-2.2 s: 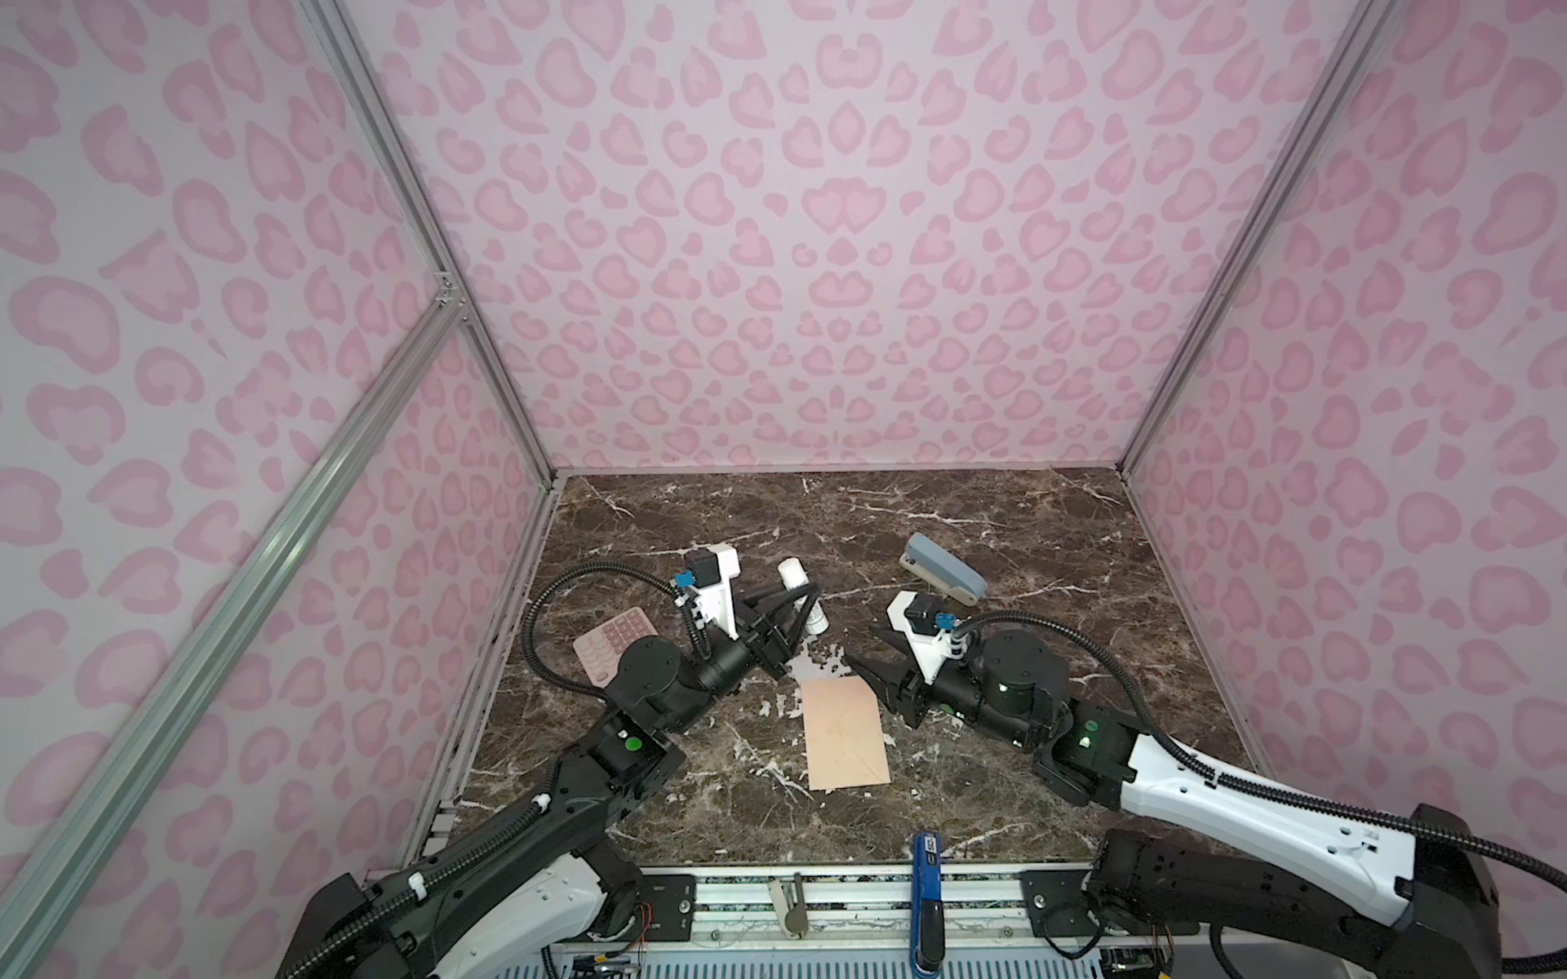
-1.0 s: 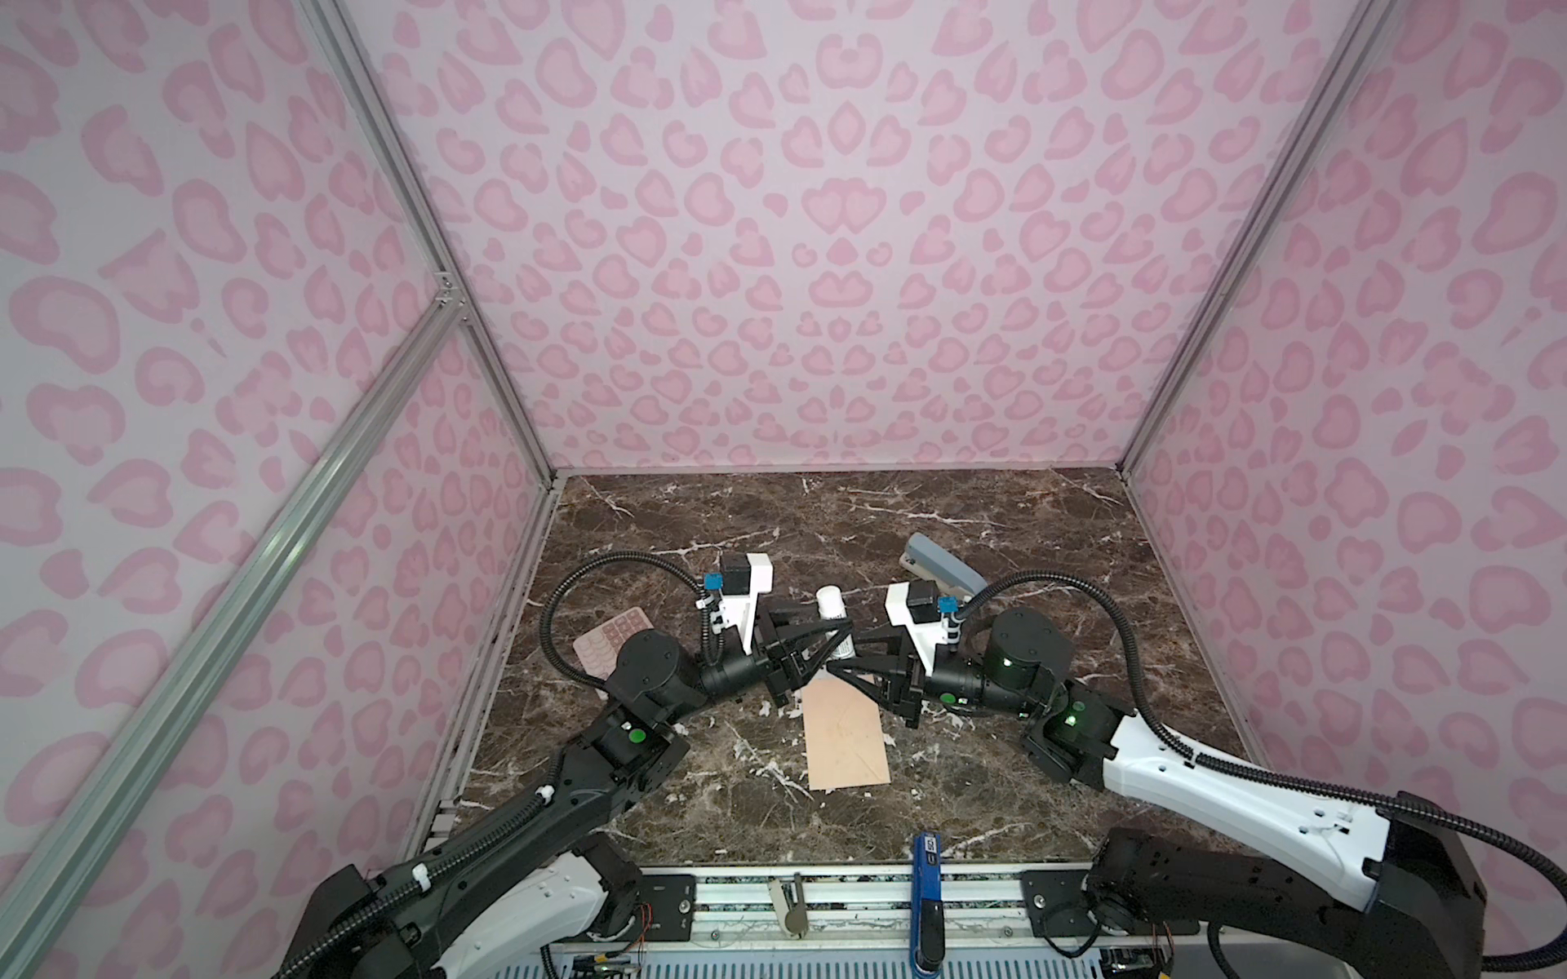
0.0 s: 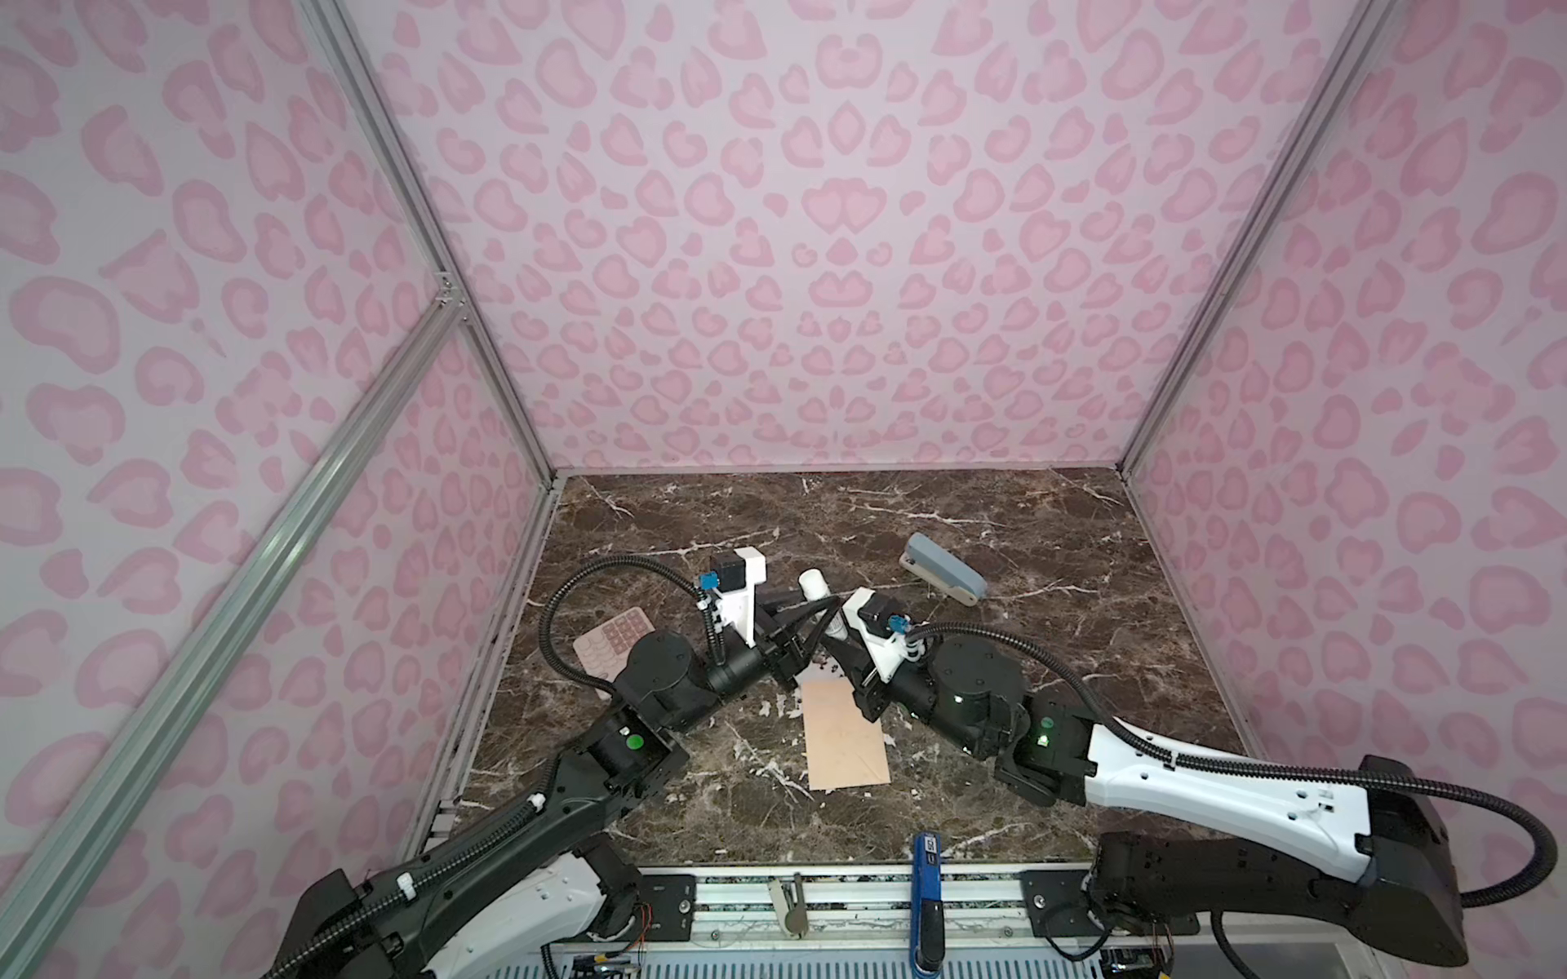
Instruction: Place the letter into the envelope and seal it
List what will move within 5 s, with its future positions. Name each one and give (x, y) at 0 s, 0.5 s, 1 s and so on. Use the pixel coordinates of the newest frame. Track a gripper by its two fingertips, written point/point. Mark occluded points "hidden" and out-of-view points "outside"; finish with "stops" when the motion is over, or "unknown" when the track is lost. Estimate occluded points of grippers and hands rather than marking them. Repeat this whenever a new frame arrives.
white glue stick: (825, 609) (817, 604) (822, 611) (839, 628) (846, 634) (845, 629) (837, 621) (829, 609) (813, 607) (802, 611) (807, 629)
robot's left gripper: (827, 592)/(839, 601) (821, 586)/(834, 594) (810, 585)/(822, 593) (849, 618)/(858, 631) (855, 621)/(863, 635) (848, 612)/(858, 625) (838, 600)/(849, 610) (829, 590)/(842, 599) (815, 585)/(830, 592) (791, 588)/(806, 595) (824, 617)/(838, 627)
robot's right gripper: (820, 635)/(832, 622) (816, 626)/(832, 616) (823, 667)/(851, 634) (838, 681)/(851, 645) (840, 677)/(846, 658) (842, 660)/(849, 644) (832, 646)/(844, 632) (826, 632)/(841, 622) (814, 635)/(842, 618) (878, 630)/(912, 612) (950, 595)/(983, 590)

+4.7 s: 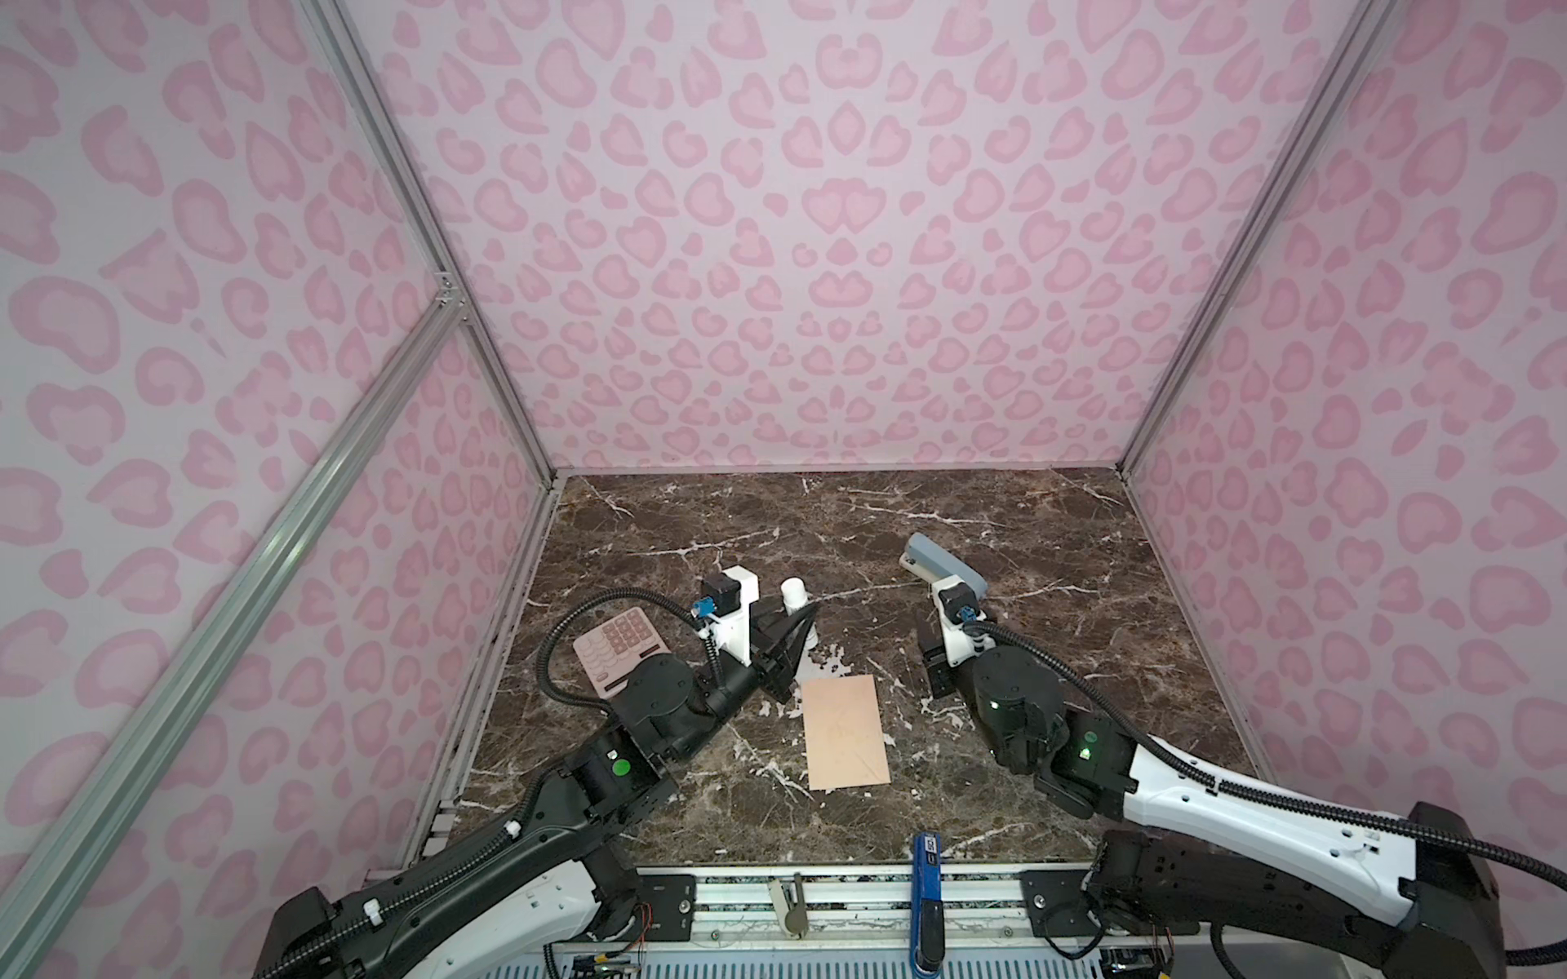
white glue stick: (801, 614) (813, 641) (825, 668) (844, 682) (852, 680) (852, 680) (852, 680) (851, 682) stops
robot's left gripper: (802, 598)/(817, 606) (829, 637)/(842, 648) (834, 660)/(847, 672) (857, 675)/(869, 687) (861, 671)/(873, 684) (861, 671)/(873, 684) (860, 670)/(872, 683) stops
robot's right gripper: (918, 612)/(953, 599) (968, 617)/(998, 617) (986, 644)/(1013, 650) (991, 653)/(1016, 660) (981, 649)/(1005, 656) (975, 638)/(1000, 645) (959, 642)/(982, 647) (957, 649)/(977, 653) (958, 649)/(976, 653) (961, 645)/(976, 648) (946, 626)/(962, 627)

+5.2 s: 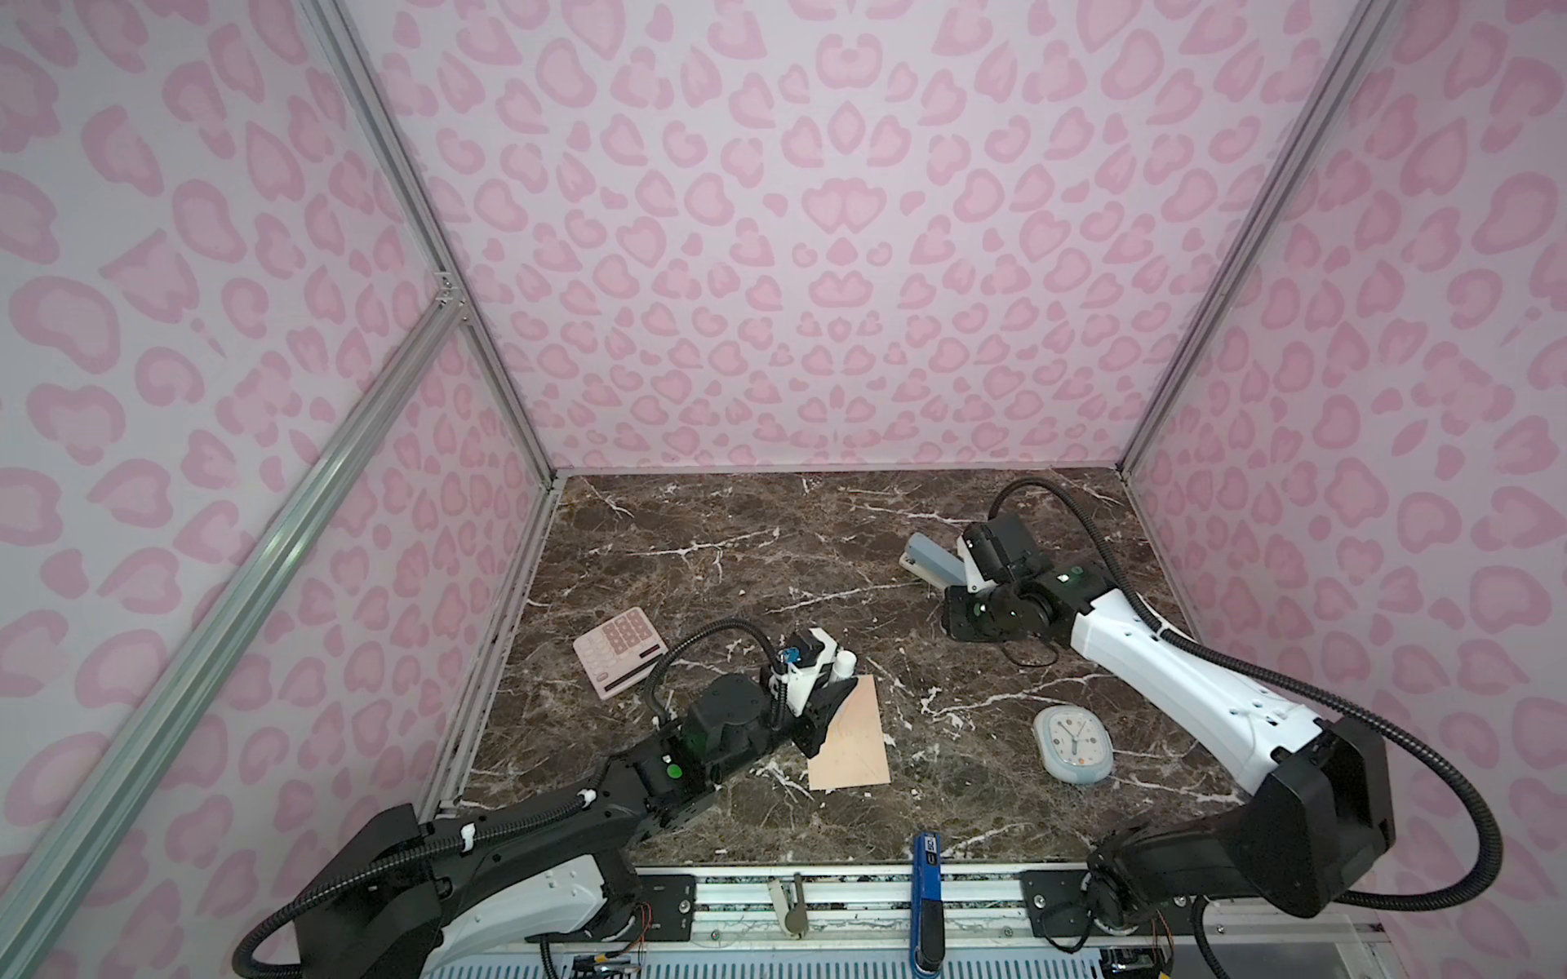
translucent glue cap: hidden (934, 625) (902, 637) (881, 639) (869, 634) (867, 636) (866, 637) (864, 640) (862, 645) (863, 650) (853, 660)
robot's left gripper: (842, 667)/(855, 680) (832, 655)/(845, 668) (846, 645)/(859, 659) (858, 638)/(870, 652) (858, 638)/(871, 651) (860, 640)/(873, 654) (863, 642)/(875, 655) (862, 645)/(874, 659) (861, 652)/(873, 666) (858, 657)/(870, 671) (849, 666)/(861, 680)
robot's right gripper: (944, 622)/(959, 622) (937, 620)/(951, 619) (903, 643)/(913, 641) (884, 636)/(893, 635) (872, 633)/(881, 632) (870, 632)/(879, 631) (867, 630)/(876, 629) (863, 635)/(874, 633) (861, 642)/(872, 640) (858, 650)/(869, 647) (847, 665)/(859, 661)

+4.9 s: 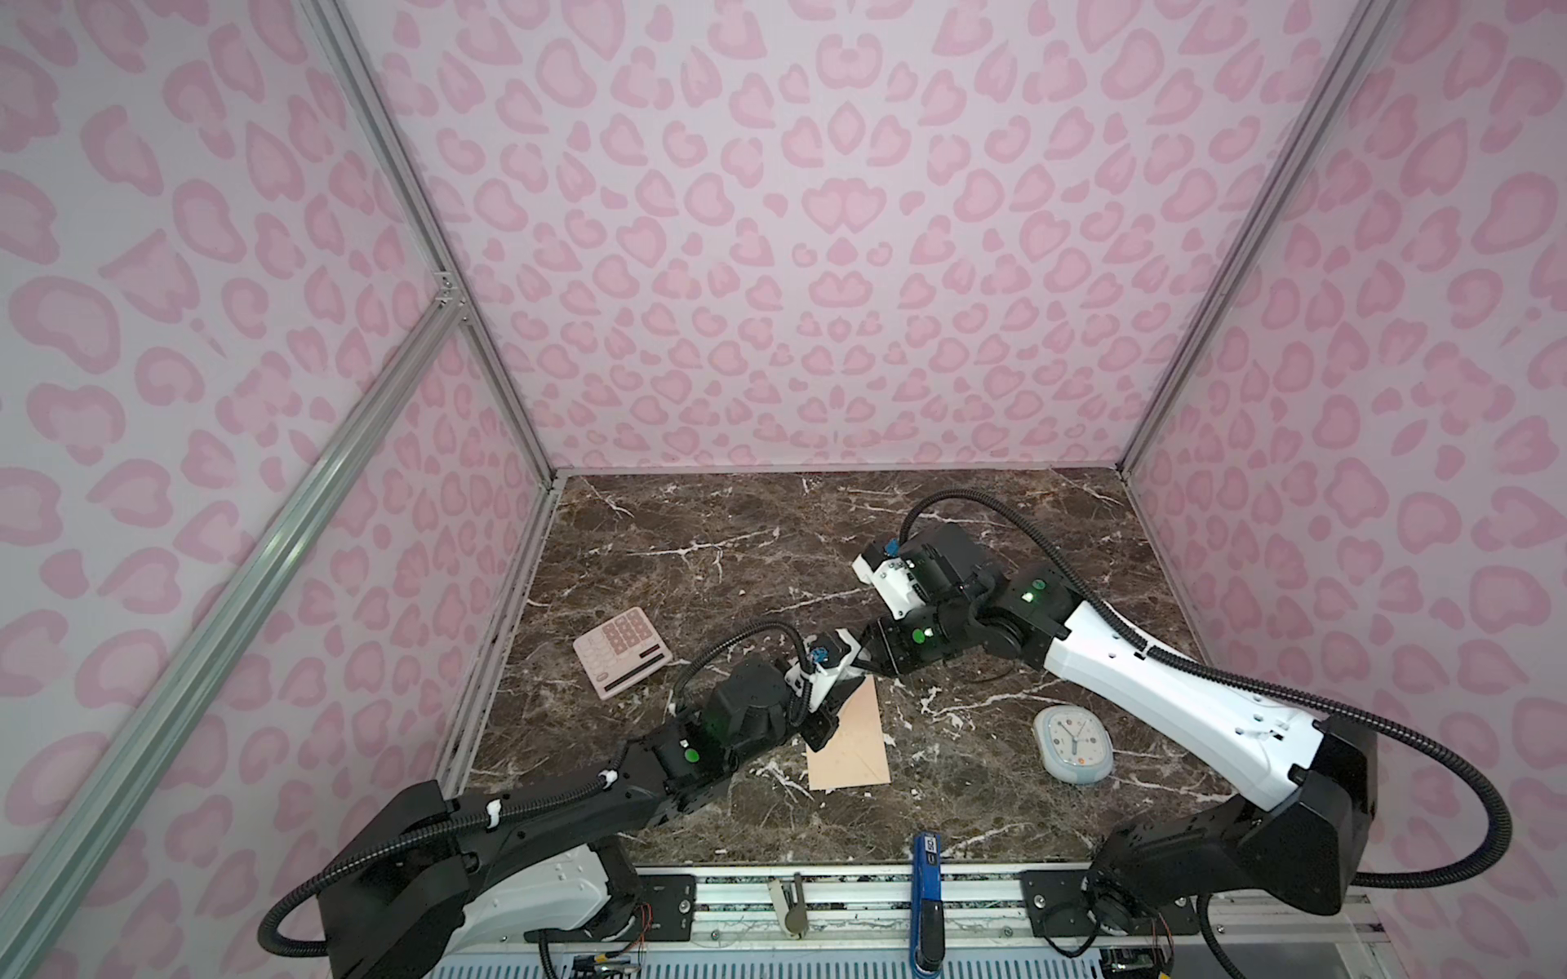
white glue stick: (840, 678) (820, 697) (812, 699) (821, 681) (826, 674) (829, 667) (833, 661) (834, 655) (829, 644) (825, 639) (794, 641)
translucent glue cap: (857, 656) (837, 672) (829, 675) (835, 662) (838, 655) (844, 648) (850, 638) (850, 630) (844, 617) (840, 612) (805, 615)
robot's left gripper: (852, 664)/(864, 678) (832, 679)/(844, 692) (825, 685)/(836, 699) (834, 660)/(847, 674) (839, 651)/(853, 665) (843, 647)/(856, 661) (843, 642)/(857, 656) (843, 643)/(857, 657) (834, 620)/(849, 633) (833, 620)/(848, 633) (797, 625)/(813, 633)
robot's right gripper: (851, 661)/(862, 657) (832, 678)/(843, 673) (825, 684)/(836, 679) (838, 653)/(849, 649) (844, 642)/(857, 638) (850, 634)/(873, 626) (858, 620)/(879, 615) (853, 622)/(868, 618) (863, 638)/(876, 633) (880, 619)/(895, 615) (901, 633)/(916, 627)

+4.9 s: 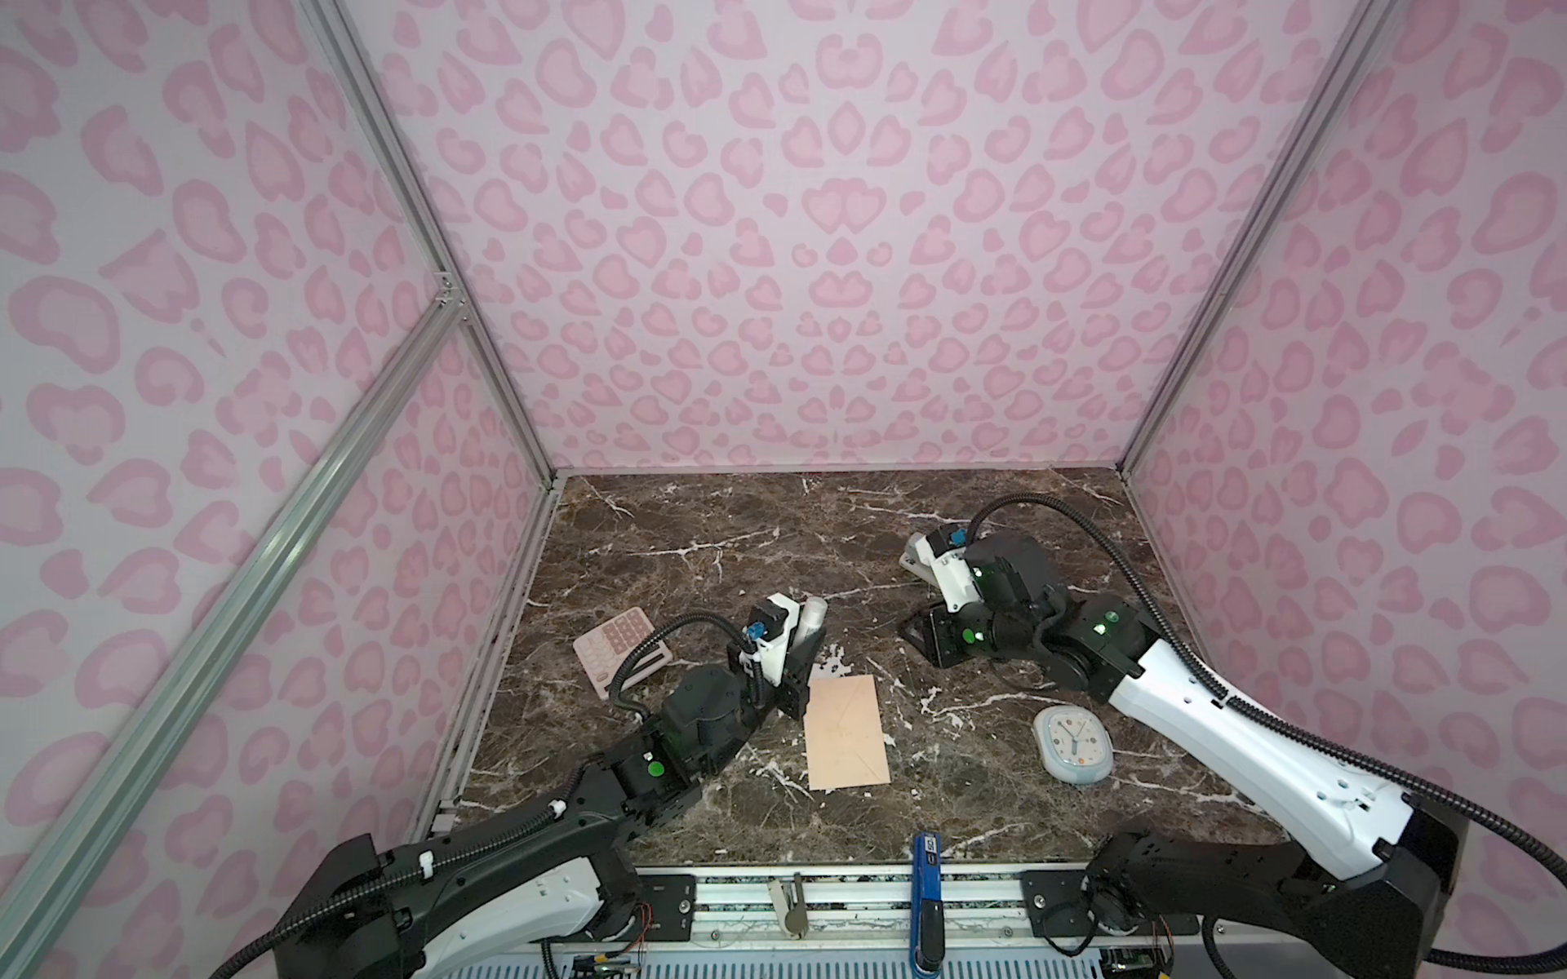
white glue stick: (801, 636) (766, 661) (752, 695) (753, 710) (757, 714) (761, 717) stops
translucent glue cap: (813, 609) (774, 636) (757, 673) (757, 688) (762, 689) (766, 690) stops
robot's left gripper: (807, 620)/(823, 629) (767, 651)/(783, 657) (750, 685)/(765, 688) (749, 705)/(764, 708) (754, 710)/(769, 712) (759, 710)/(774, 711) (757, 713)/(773, 715) (751, 713)/(778, 717) (747, 694)/(789, 700) (670, 637)/(734, 635) (576, 636)/(642, 611)
robot's right gripper: (898, 630)/(913, 625) (903, 645)/(919, 639) (897, 649)/(914, 642) (896, 648)/(913, 641) (902, 653)/(919, 647) (904, 652)/(921, 646) (903, 650)/(921, 644) (905, 649)/(922, 643) (909, 645)/(927, 639) (980, 614)/(1007, 614) (1068, 621)/(1106, 629)

